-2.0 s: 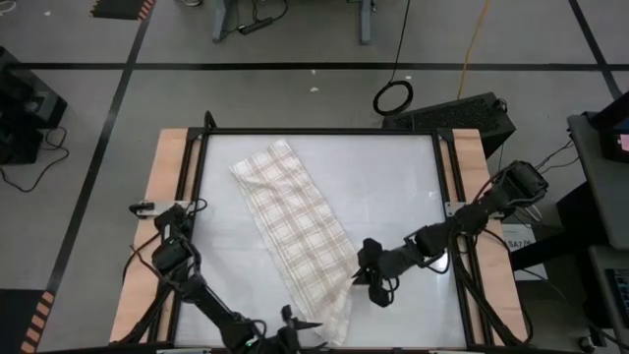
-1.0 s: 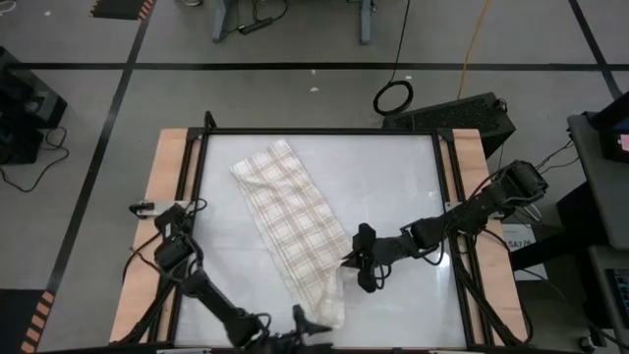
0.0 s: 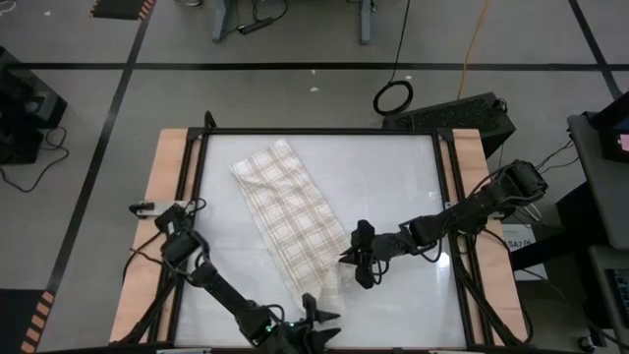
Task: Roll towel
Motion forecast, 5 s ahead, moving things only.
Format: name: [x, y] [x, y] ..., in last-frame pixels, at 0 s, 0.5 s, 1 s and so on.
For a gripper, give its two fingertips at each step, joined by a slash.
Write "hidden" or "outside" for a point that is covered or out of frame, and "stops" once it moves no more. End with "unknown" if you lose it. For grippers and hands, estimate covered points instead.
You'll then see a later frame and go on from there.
robot's left gripper: [341, 316]/[341, 329] [333, 314]/[334, 327] [328, 310]/[330, 315] [327, 316]/[327, 317] [315, 314]/[315, 315] [310, 322]/[310, 323] [310, 322]/[310, 323] [309, 322]/[310, 323] [309, 323]/[310, 324] [313, 321]/[314, 329] [318, 320]/[323, 343]
robot's right gripper: [338, 258]/[338, 258] [336, 256]/[337, 256] [336, 256]/[336, 256] [337, 263]/[337, 262] [347, 289]/[342, 273] [363, 294]/[360, 274] [342, 324]/[337, 306] [325, 330]/[321, 313] [318, 324]/[316, 314] [314, 322]/[314, 322] [311, 315]/[311, 315]

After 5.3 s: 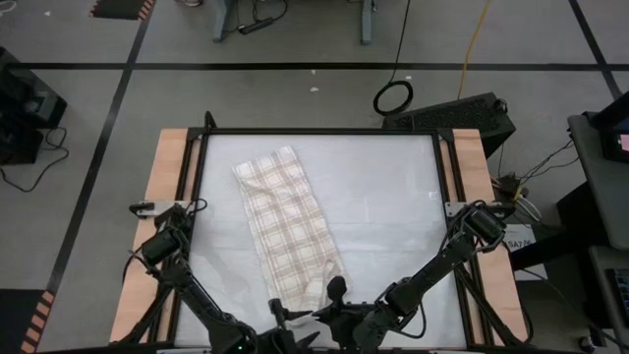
beige plaid towel: [289, 233] [289, 233] [286, 238] [283, 244] [283, 244] [283, 244] [283, 244] [286, 236] [291, 240] [292, 248] [291, 251]
robot's left gripper: [313, 312]/[320, 333] [308, 310]/[313, 327] [310, 320]/[310, 321] [288, 343]/[288, 344] [288, 342]/[288, 343] [288, 342]/[288, 342] [288, 342]/[288, 342] [289, 311]/[290, 312] [301, 312]/[301, 312] [294, 337]/[294, 338] [285, 347]/[285, 347]
robot's right gripper: [312, 314]/[312, 314] [312, 314]/[312, 314] [313, 317]/[313, 314] [345, 309]/[341, 294] [330, 291]/[326, 280] [329, 291]/[325, 285] [321, 283]/[320, 282] [340, 275]/[340, 275] [376, 297]/[376, 297] [370, 325]/[370, 324] [377, 351]/[372, 331]

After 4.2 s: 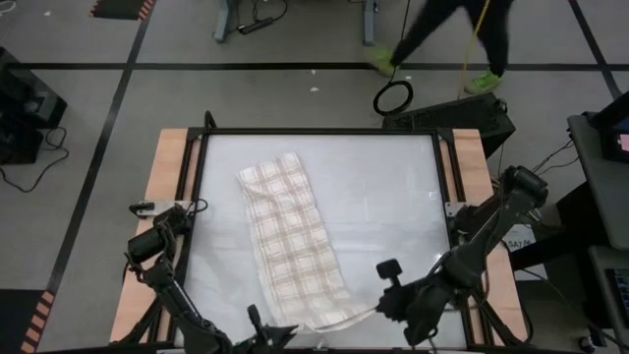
beige plaid towel: [293, 247] [291, 250] [290, 252] [289, 255] [289, 255] [289, 255] [290, 255] [291, 250] [297, 227] [298, 230] [297, 243]
robot's left gripper: [299, 329]/[300, 330] [290, 343]/[291, 344] [286, 346]/[286, 347] [287, 344]/[287, 344] [287, 343]/[287, 343] [287, 342]/[287, 343] [281, 345]/[281, 346] [277, 342]/[277, 343] [304, 290]/[305, 290] [305, 307]/[306, 307] [302, 331]/[302, 331]
robot's right gripper: [378, 310]/[378, 310] [372, 335]/[369, 327] outside/[364, 340] outside outside/[345, 349] outside [352, 334]/[352, 334] [355, 321]/[355, 321] [363, 262]/[363, 262] [376, 285]/[376, 285] [377, 306]/[376, 306]

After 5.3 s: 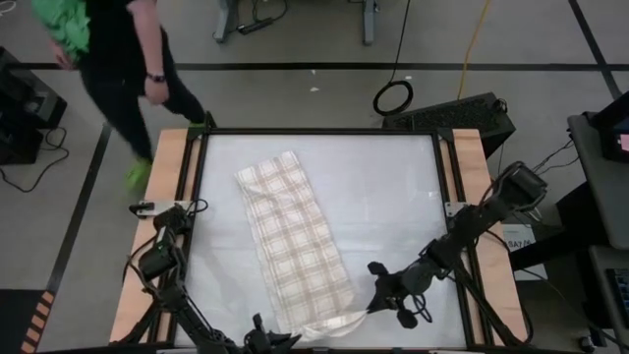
robot's left gripper: [300, 336]/[300, 337] [296, 325]/[297, 325] [301, 326]/[302, 330] [295, 336]/[295, 337] [300, 322]/[306, 333] [301, 329]/[303, 333] [298, 336]/[299, 338] [301, 334]/[307, 350] [307, 341]/[309, 346] [299, 346]/[299, 347] [292, 337]/[292, 338]
robot's right gripper: [368, 312]/[367, 312] [361, 302]/[361, 302] [366, 299]/[366, 299] [358, 297]/[358, 297] [355, 296]/[355, 296] [356, 295]/[356, 295] [356, 295]/[356, 295] [355, 296]/[355, 296] [355, 296]/[355, 296] [355, 295]/[355, 295] [361, 304]/[361, 304]

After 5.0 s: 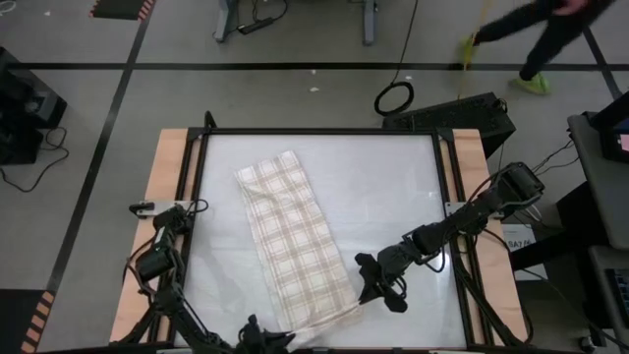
beige plaid towel: [296, 245] [297, 239] [295, 225] [293, 212] [298, 212] [298, 190] [274, 136] [274, 113] [298, 117] [293, 99] [287, 104]
robot's left gripper: [292, 337]/[292, 338] [289, 295]/[289, 295] [283, 244]/[283, 244] [270, 221]/[271, 221] [295, 268]/[295, 268] [275, 183]/[275, 183] [224, 65]/[224, 65] [224, 30]/[224, 31] [259, 46]/[260, 47] [257, 18]/[257, 18] [238, 27]/[238, 27]
robot's right gripper: [361, 304]/[361, 304] [349, 266]/[349, 266] [339, 216]/[339, 216] [347, 193]/[347, 193] [386, 226]/[386, 226] [342, 163]/[342, 163] [310, 53]/[310, 53] [334, 39]/[334, 39] [369, 62]/[369, 62] [336, 41]/[336, 41] [349, 40]/[349, 40]

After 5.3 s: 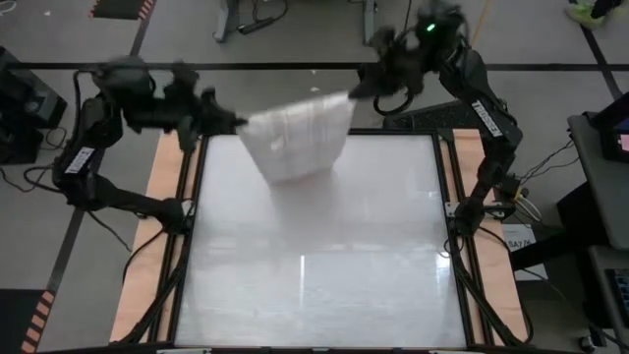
beige plaid towel: [299, 139] [304, 166] [309, 193] [313, 220] [313, 216] [312, 213] [313, 213] [321, 228] [324, 232] stops
robot's left gripper: [248, 117]/[248, 117] [263, 189]/[263, 189] [282, 258]/[282, 258] [292, 275]/[292, 275] [299, 201]/[299, 202] [276, 155]/[276, 156] [299, 266]/[299, 266] [315, 286]/[315, 286] [312, 293]/[313, 295] [306, 268]/[307, 270] [313, 205]/[315, 206]
robot's right gripper: [350, 92]/[350, 92] [360, 168]/[360, 168] [371, 224]/[371, 224] [371, 245]/[371, 245] [339, 176]/[339, 176] [350, 135]/[350, 135] [389, 233]/[389, 233] [393, 259]/[393, 259] [399, 270]/[399, 269] [398, 273]/[399, 266] [367, 236]/[370, 231]

